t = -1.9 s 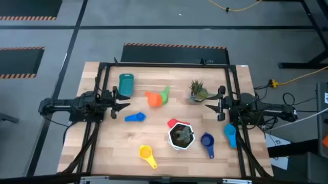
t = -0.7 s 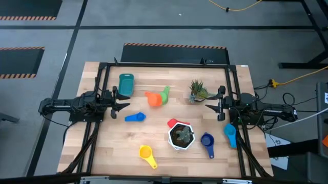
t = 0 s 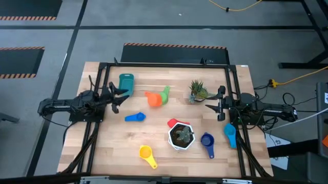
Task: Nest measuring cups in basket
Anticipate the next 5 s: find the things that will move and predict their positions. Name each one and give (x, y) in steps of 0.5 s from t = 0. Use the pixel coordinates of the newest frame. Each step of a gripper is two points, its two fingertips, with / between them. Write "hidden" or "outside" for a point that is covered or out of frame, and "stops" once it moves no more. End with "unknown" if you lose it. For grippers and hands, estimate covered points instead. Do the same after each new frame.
robot's left gripper: (129, 91)/(130, 95) (132, 87)/(133, 91) (141, 78)/(142, 83) (151, 68)/(152, 72) (151, 68)/(152, 71) (152, 76)/(153, 79) (152, 75)/(152, 79) (148, 80)/(148, 84) (148, 89)/(148, 92) (148, 89)/(147, 93) (147, 93)/(147, 96)

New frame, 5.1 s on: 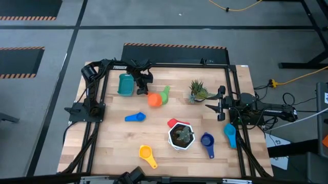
orange measuring cup: (154, 99) (156, 98) (156, 96) (156, 94) (155, 92) (153, 89) (149, 85) (149, 87) (149, 91) (149, 95) (149, 97)
robot's left gripper: (147, 93)/(147, 96) (147, 94)/(147, 95) (148, 95)/(148, 95) (147, 95)/(147, 95) (146, 89)/(146, 89) (144, 80)/(144, 80) (138, 80)/(138, 80) (137, 85)/(137, 85) (137, 90)/(137, 90) (136, 92)/(136, 93) (136, 96)/(137, 99)

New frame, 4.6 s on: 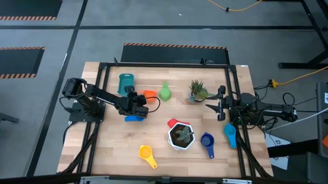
orange measuring cup: (149, 96) (149, 97) (149, 99) (154, 99) stops
robot's left gripper: (136, 92)/(136, 93) (136, 97)/(137, 100) (140, 99)/(141, 102) (148, 102)/(149, 105) (152, 101)/(153, 104) (157, 90)/(158, 93) (163, 73)/(164, 76) (164, 67)/(165, 69) (163, 75)/(164, 76) (164, 78)/(166, 79) (165, 80)/(167, 81)
robot's right gripper: (205, 104)/(206, 98) (205, 105)/(206, 98) (205, 104)/(206, 98) (205, 104)/(206, 98) (209, 98)/(209, 93) (207, 96)/(208, 90) (204, 98)/(204, 92) stops

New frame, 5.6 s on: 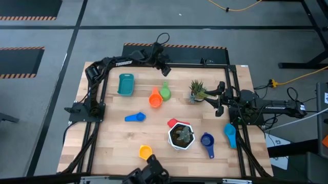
robot's left gripper: (169, 68)/(171, 69) (167, 75)/(168, 77) (165, 78)/(166, 79) (164, 81)/(166, 83) (164, 83)/(166, 84) (164, 83)/(165, 84) (164, 83)/(165, 83) (164, 81)/(164, 81) (164, 78)/(164, 78) (167, 74)/(167, 74) (167, 70)/(167, 71)

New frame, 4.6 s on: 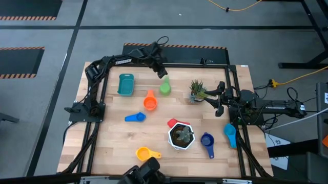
robot's left gripper: (168, 74)/(168, 74) (166, 69)/(168, 71) (166, 75)/(168, 77) (166, 76)/(169, 78) (167, 78)/(169, 79) (167, 80)/(169, 82) (168, 75)/(169, 78) (165, 68)/(166, 71) (161, 82)/(161, 86) (159, 92)/(160, 96) (160, 93)/(160, 97)
robot's right gripper: (204, 98)/(204, 92) (204, 98)/(204, 92) (203, 98)/(204, 93) (203, 99)/(204, 93) (203, 99)/(204, 93) (203, 99)/(204, 93) (205, 93)/(206, 87) (198, 71)/(201, 67) (181, 65)/(184, 62) (176, 70)/(179, 68) (174, 77)/(176, 74)

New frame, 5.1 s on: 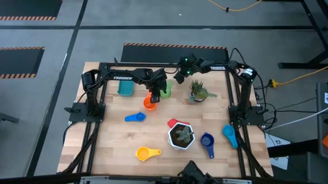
green measuring cup: (166, 90) (166, 90) (165, 91) (164, 92) (164, 94) (164, 94) (164, 95) (164, 95) (162, 92) (161, 90) (158, 89)
robot's left gripper: (160, 93)/(160, 97) (160, 93)/(160, 97) (160, 94)/(160, 98) (160, 94)/(160, 98) (160, 94)/(160, 98) (160, 94)/(160, 98) (160, 94)/(160, 98) (160, 94)/(160, 98) (161, 88)/(161, 93) (158, 76)/(158, 80) (156, 72)/(158, 77)
robot's right gripper: (174, 78)/(176, 75) (171, 80)/(174, 77) (170, 81)/(173, 79) (170, 86)/(172, 84) (170, 87)/(171, 85) (169, 88)/(171, 86) (169, 88)/(170, 87) (170, 87)/(170, 87) (170, 84)/(170, 84) (170, 78)/(170, 78) (163, 78)/(163, 78)

